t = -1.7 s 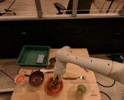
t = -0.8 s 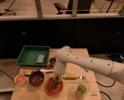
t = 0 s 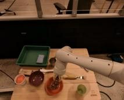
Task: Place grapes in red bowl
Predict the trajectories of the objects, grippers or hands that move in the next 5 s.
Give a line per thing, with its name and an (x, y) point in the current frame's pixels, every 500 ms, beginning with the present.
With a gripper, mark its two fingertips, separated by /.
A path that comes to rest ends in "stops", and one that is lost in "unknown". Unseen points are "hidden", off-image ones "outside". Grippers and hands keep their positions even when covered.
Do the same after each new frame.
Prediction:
robot gripper: (54, 81)/(59, 82) (54, 81)/(59, 82) (54, 81)/(59, 82) (54, 81)/(59, 82) (54, 81)/(59, 82) (54, 81)/(59, 82) (54, 81)/(59, 82) (55, 81)/(60, 82) (52, 80)/(62, 82) (48, 79)/(65, 82) (47, 79)/(65, 82)

